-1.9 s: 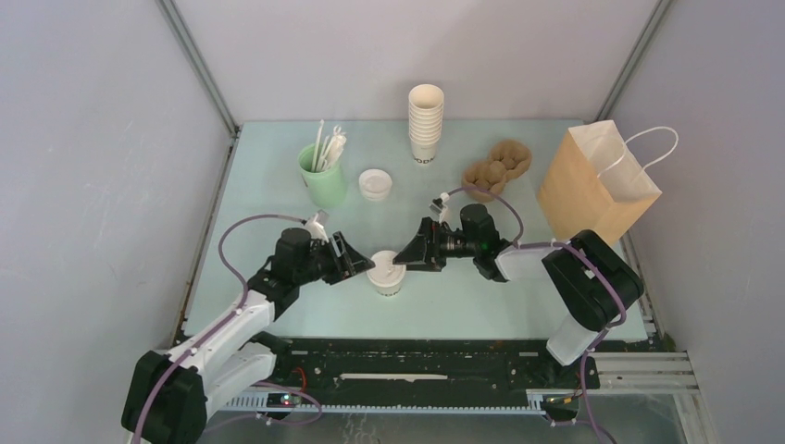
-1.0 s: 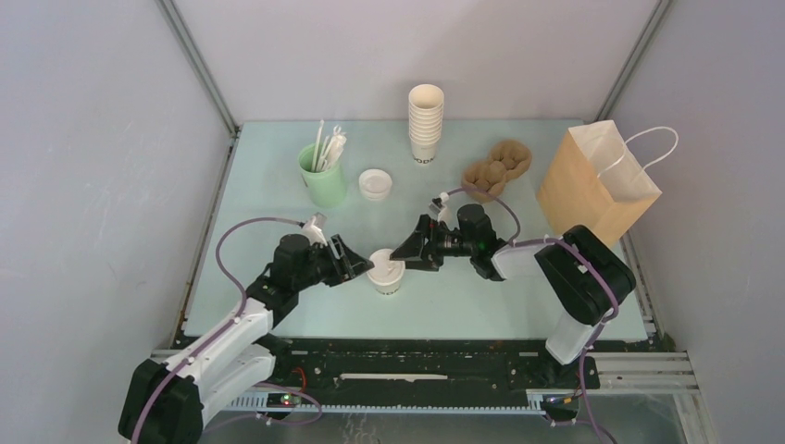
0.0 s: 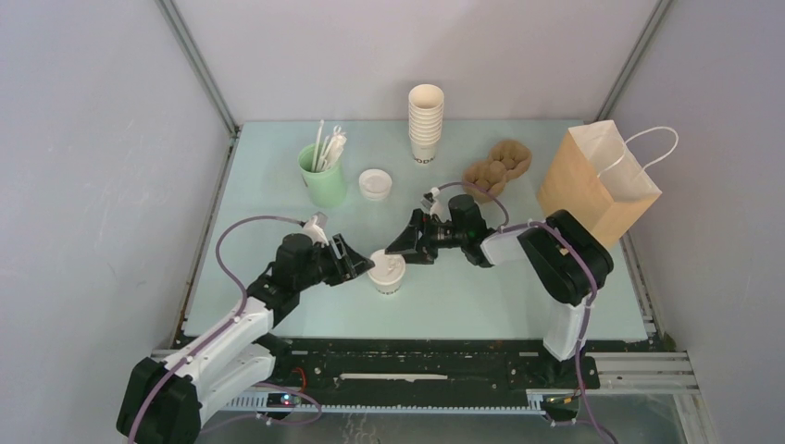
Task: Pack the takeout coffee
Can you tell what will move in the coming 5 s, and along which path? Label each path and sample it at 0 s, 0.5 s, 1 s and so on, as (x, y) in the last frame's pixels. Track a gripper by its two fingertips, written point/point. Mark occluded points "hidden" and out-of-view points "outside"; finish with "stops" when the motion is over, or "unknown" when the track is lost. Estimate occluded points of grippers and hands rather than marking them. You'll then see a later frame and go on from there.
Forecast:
white lidded coffee cup: (386, 272) (386, 272) (387, 273) (389, 274) (390, 274) (389, 274) (389, 274) (389, 274) (387, 272) (365, 260) (311, 232)
robot's left gripper: (359, 270)/(372, 265) (359, 270)/(373, 265) (360, 270)/(374, 265) (361, 271)/(375, 266) (356, 274)/(377, 268) (319, 247)/(348, 243) (284, 246)/(318, 244) (282, 245)/(317, 244) (282, 245)/(317, 244) (267, 246)/(302, 244) (260, 247)/(295, 244)
robot's right gripper: (387, 252)/(398, 260) (391, 254)/(405, 263) (389, 277)/(403, 285) (395, 276)/(406, 285) (392, 258)/(406, 264) (387, 270)/(413, 255) (382, 277)/(408, 253) (378, 279)/(404, 255) (377, 280)/(402, 257) (354, 265)/(376, 245) (301, 236)/(322, 217)

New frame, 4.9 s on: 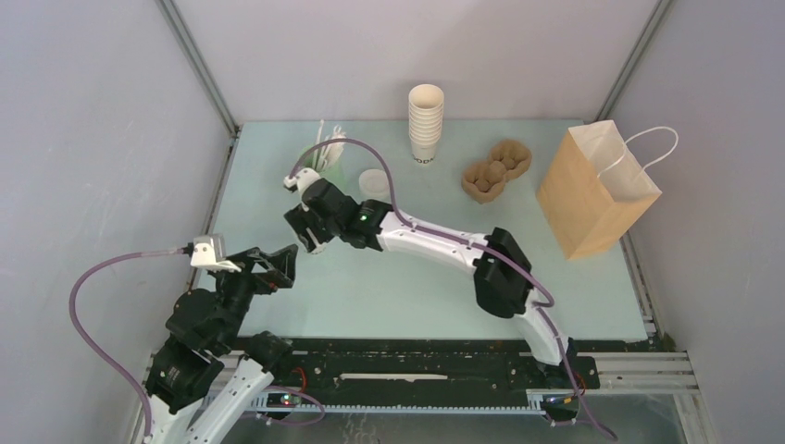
robot's left gripper: (260, 247)/(295, 244) (260, 247)/(295, 244) (259, 247)/(294, 244) (265, 245)/(299, 243) (280, 243)/(314, 242) (290, 243)/(324, 243) (295, 242)/(328, 243) stops
robot's right gripper: (304, 236)/(326, 218) (297, 241)/(321, 218) (309, 235)/(335, 211) (453, 221)/(486, 215) (487, 205)/(520, 208) (497, 155)/(533, 157) (503, 145)/(539, 145) (485, 162)/(505, 155) (491, 170)/(507, 164) (494, 170)/(506, 166) (495, 161)/(506, 157)

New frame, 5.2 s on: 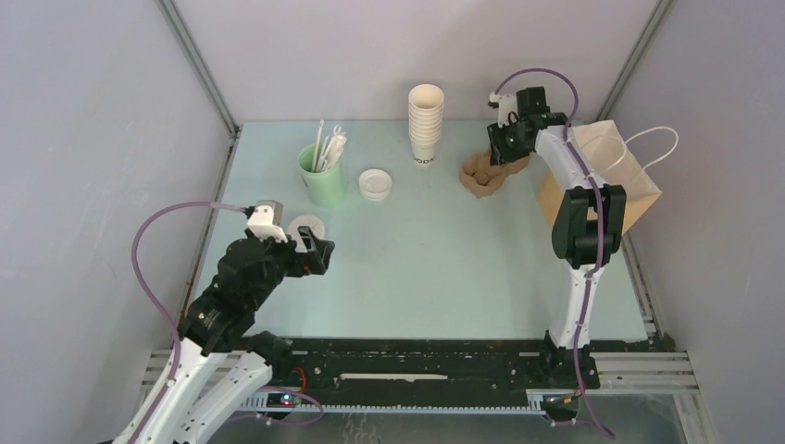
brown pulp cup carrier: (494, 167) (492, 173) (489, 179) (483, 178) (480, 165) (503, 164) (433, 225) (414, 238) (410, 235) (407, 230) (393, 210)
stack of brown pulp carriers: (494, 169) (493, 178) (492, 186) stops
robot's left gripper: (298, 242)/(332, 242) (298, 242)/(332, 243) (298, 242)/(332, 243) (298, 242)/(332, 243) (302, 243)/(336, 245) (339, 249)/(366, 251) (363, 237)/(378, 237) (382, 239)/(390, 238) (389, 242)/(394, 241) (390, 239)/(390, 239) (374, 225)/(374, 225)
robot's right gripper: (492, 162)/(503, 159) (484, 171)/(495, 167) (486, 171)/(496, 165) (489, 168)/(500, 164) (459, 170)/(470, 164) (513, 157)/(528, 152) (434, 223)/(442, 211) (414, 236)/(420, 222) (413, 237)/(419, 223) (409, 238)/(427, 213) (407, 239)/(423, 237)

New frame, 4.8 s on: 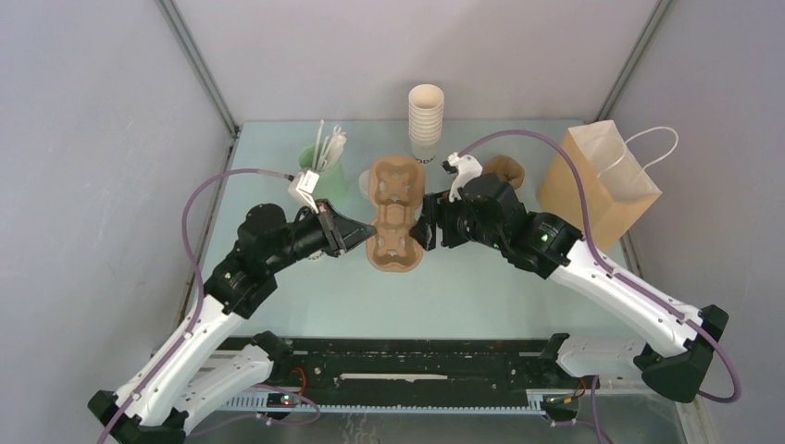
brown pulp cup carrier: (395, 213) (389, 202) (382, 210) (375, 228) (374, 233) (372, 231) (370, 233) stops
robot's left gripper: (375, 229)/(375, 229) (369, 222)/(372, 222) (350, 206)/(377, 240) (375, 213)/(387, 247) (374, 214)/(385, 245) (374, 219)/(382, 240) (373, 221)/(381, 242) (372, 224)/(379, 242) stops
robot's right gripper: (411, 233)/(437, 224) (407, 236)/(407, 236) (402, 240)/(402, 240) (401, 255)/(401, 255) (402, 258)/(402, 258) (400, 255)/(400, 255) (400, 257)/(400, 257) (398, 260)/(408, 252) (540, 169)/(590, 164) (669, 126)/(707, 146) (660, 139)/(679, 152)

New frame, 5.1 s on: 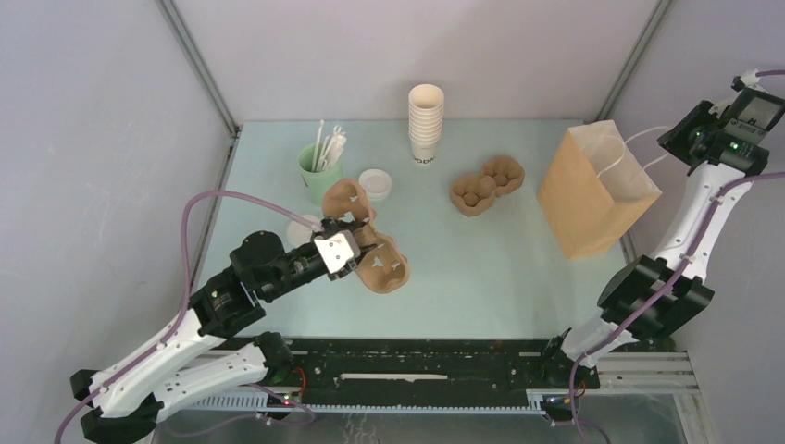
brown pulp cup carrier: (365, 235) (369, 238) (371, 247) (373, 271) (395, 304) (414, 309) (428, 301) (437, 288) (441, 281) (435, 271) (425, 269)
brown paper bag with white handles: (596, 190) (583, 218) (544, 270) (500, 285) (483, 278) (485, 278) (487, 285) (486, 281) (479, 275) (458, 263) (438, 261)
robot's left gripper: (367, 225)/(377, 244) (373, 226)/(382, 245) (372, 236)/(380, 254) (371, 244)/(378, 263) (400, 291)/(398, 310) (422, 298)/(417, 313) (434, 293)/(430, 304) (445, 270)/(444, 281) (444, 269)/(447, 282) (429, 253)/(437, 266) (415, 254)/(425, 266)
robot's right gripper: (663, 139)/(671, 145) (637, 129)/(637, 129) (502, 227)/(502, 227) (428, 246)/(428, 246) (429, 256)/(429, 256) (441, 253)/(441, 253) (448, 264)/(448, 264) (449, 266)/(449, 266) (451, 260)/(451, 260) (444, 255)/(444, 255) (436, 240)/(436, 240)

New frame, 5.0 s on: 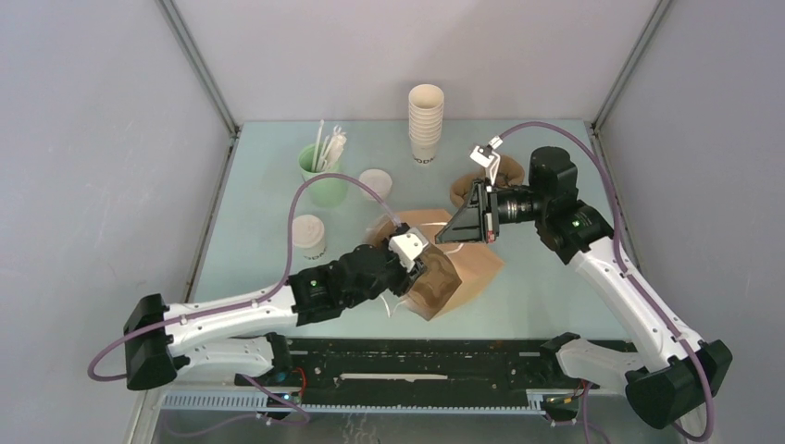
brown pulp cup carrier: (424, 269) (427, 263) (428, 261) (427, 260) (426, 259) (422, 253) (426, 247) (434, 240) (443, 233) stops
brown paper bag with white handles: (437, 261) (437, 256) (437, 253) (437, 251) (436, 249) (420, 248) (420, 242) (428, 240) (434, 238) stops
robot's left gripper: (414, 255)/(424, 267) (419, 246)/(431, 257) (424, 241)/(436, 252) (425, 234)/(439, 247) (419, 237)/(433, 249) (400, 233)/(416, 243) (411, 232)/(426, 243) (423, 218)/(438, 229) (429, 211)/(444, 221) (432, 207)/(447, 217) (434, 207)/(449, 217)
robot's right gripper: (435, 238)/(435, 238) (436, 229)/(436, 229) (436, 229)/(436, 229) (436, 224)/(436, 224) (437, 217)/(437, 217) (438, 195)/(438, 195) (461, 184)/(461, 184) (464, 182)/(464, 188) (467, 175)/(467, 177) stops

